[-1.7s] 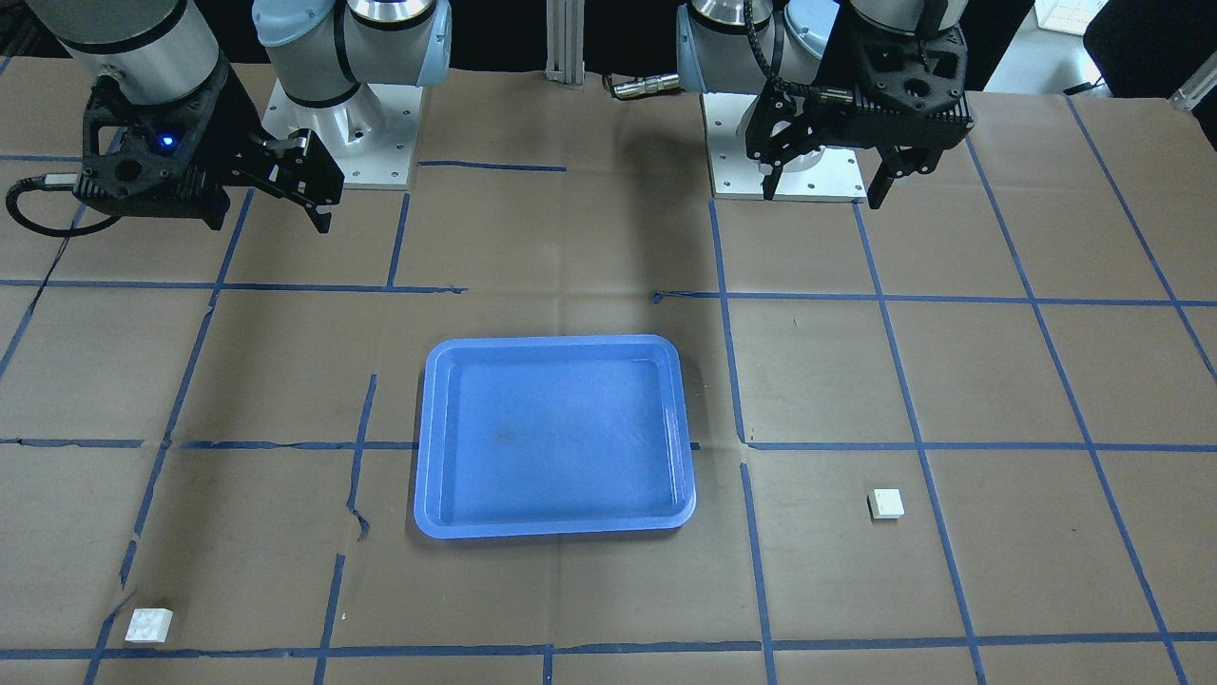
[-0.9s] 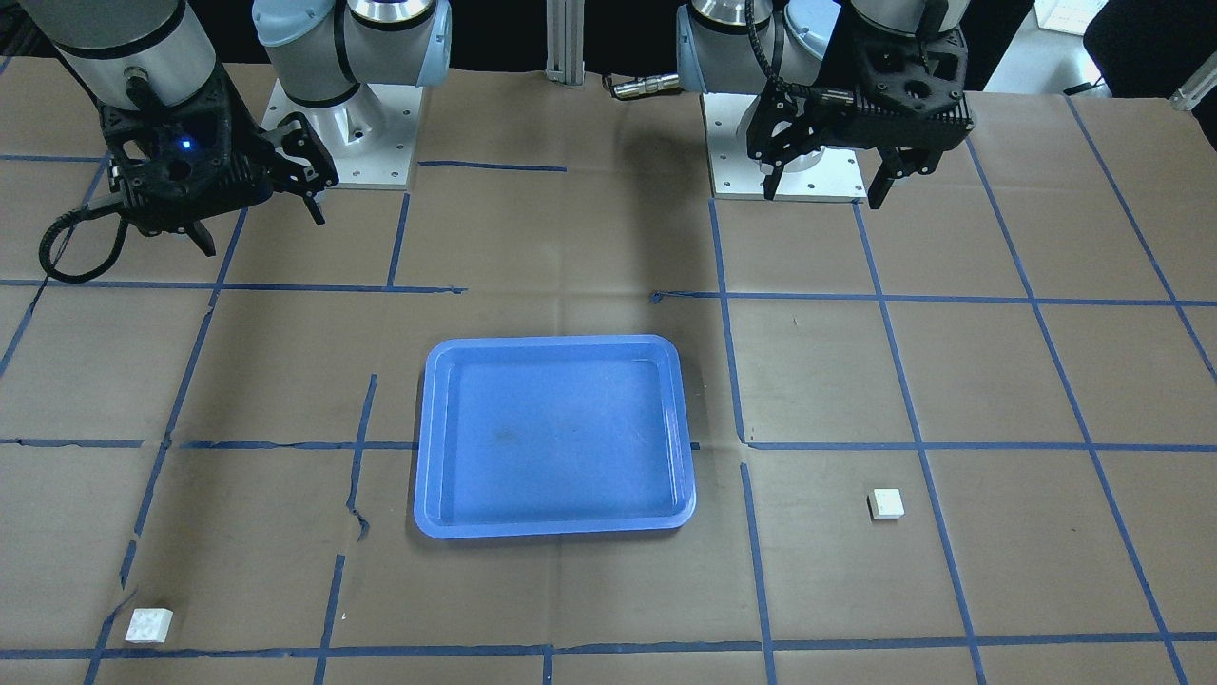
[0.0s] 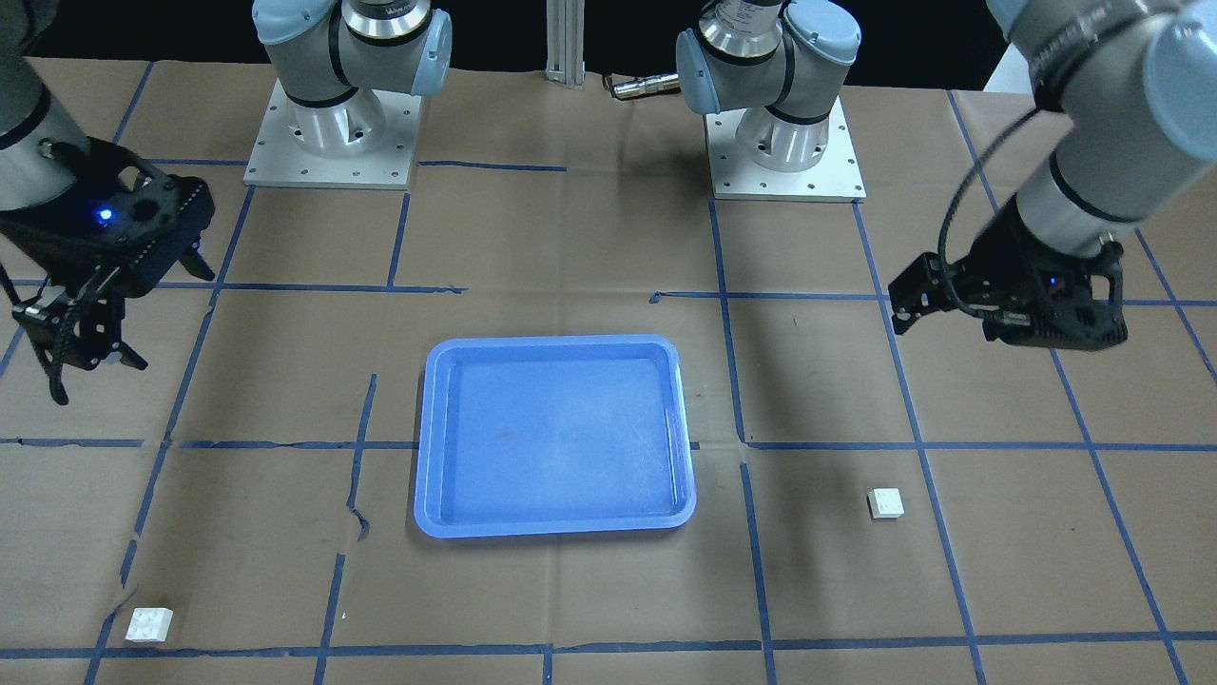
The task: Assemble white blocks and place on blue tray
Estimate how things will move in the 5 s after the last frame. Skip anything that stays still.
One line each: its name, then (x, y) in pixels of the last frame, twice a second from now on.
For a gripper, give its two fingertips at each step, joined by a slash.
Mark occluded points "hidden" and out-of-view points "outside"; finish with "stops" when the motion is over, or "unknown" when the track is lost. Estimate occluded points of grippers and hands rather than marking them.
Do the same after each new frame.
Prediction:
small white block: (884, 504) (884, 504) (884, 504) (884, 504) (884, 504) (884, 504) (826, 494) (715, 473) (632, 455) (579, 440) hidden
small white block: (148, 624) (148, 624) (148, 624) (148, 624) (148, 624) (148, 624) (148, 624) (148, 624) (146, 625) (140, 627) (150, 594)
robot's left gripper: (981, 337)/(899, 330) (983, 458)/(908, 446) (958, 508)/(888, 496) (931, 508)/(865, 495) (915, 513)/(853, 500) (902, 516)/(864, 508) (885, 520)/(860, 513) (750, 505)/(726, 488) (613, 463)/(604, 438) (561, 436)/(559, 412) (553, 435)/(553, 411)
robot's right gripper: (199, 287)/(138, 368) (66, 410)/(5, 512) (31, 509)/outside (69, 509)/(44, 609) (104, 547)/(73, 641) (132, 578)/(102, 667) (153, 582)/(127, 667) (155, 584)/(132, 664) (157, 601)/(142, 650) (151, 612)/(141, 644) (123, 603)/(111, 638)

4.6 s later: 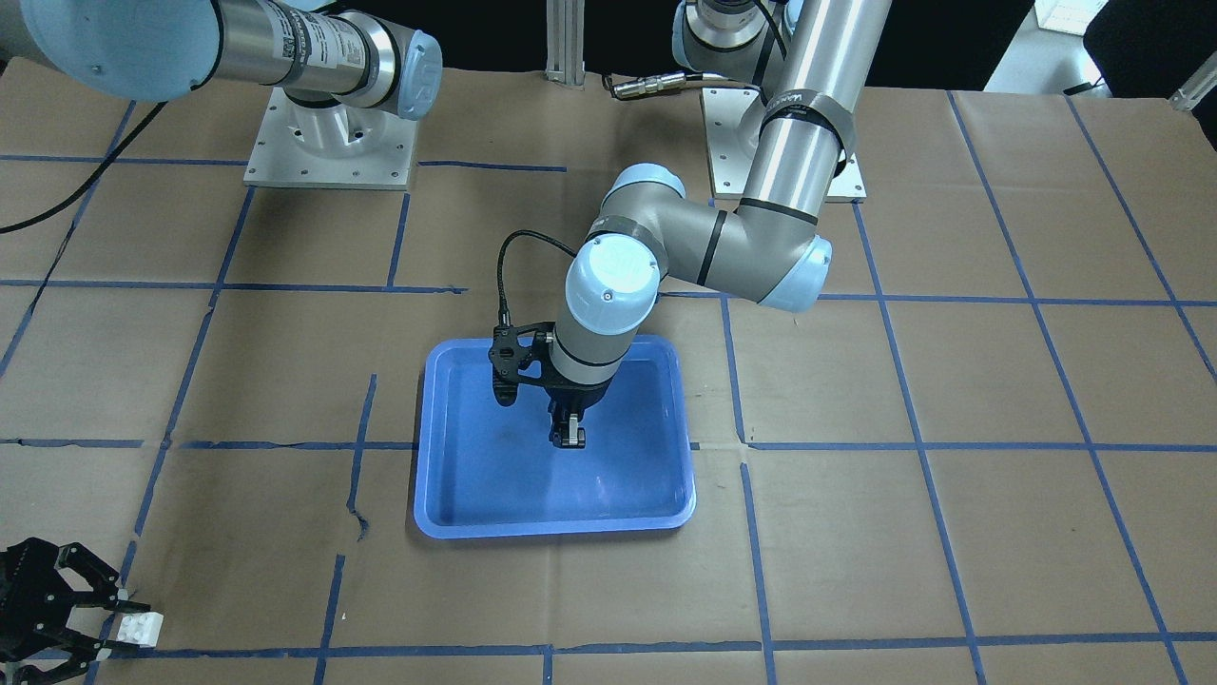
small white block: (139, 628) (153, 583) (190, 529) (280, 448) (398, 438) (498, 437) (518, 441) (534, 444) (532, 436) (531, 430) (533, 426)
robot's left gripper: (557, 435)/(556, 411) (554, 435)/(553, 411) (556, 445)/(554, 395) (579, 404)/(574, 337) (725, 288)/(689, 219) (813, 239)/(731, 197) (855, 266)/(755, 250) (863, 240)/(764, 231) (873, 220)/(775, 217) stops
robot's right gripper: (146, 612)/(136, 645) (123, 593)/(111, 628) (193, 510)/(185, 542) (288, 430)/(283, 459) (389, 419)/(385, 445) (513, 421)/(508, 446) (544, 428)/(541, 452) (538, 433)/(535, 457) (535, 423)/(532, 446) (538, 419)/(535, 442) (538, 412)/(535, 434)

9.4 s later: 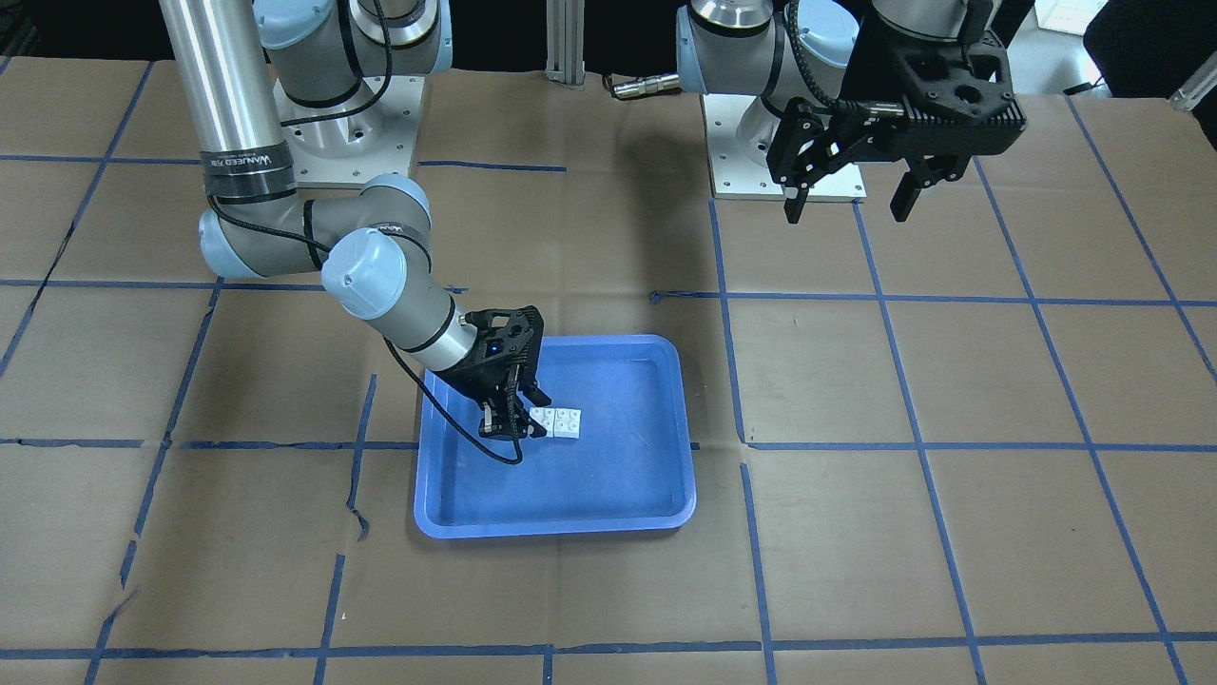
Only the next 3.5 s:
robot's right gripper: (547, 404)/(543, 432) (548, 402)/(542, 434) (545, 392)/(534, 446) (522, 377)/(500, 440) (475, 360)/(418, 416) (390, 329)/(302, 352) (344, 275)/(250, 276) (336, 242)/(241, 241)

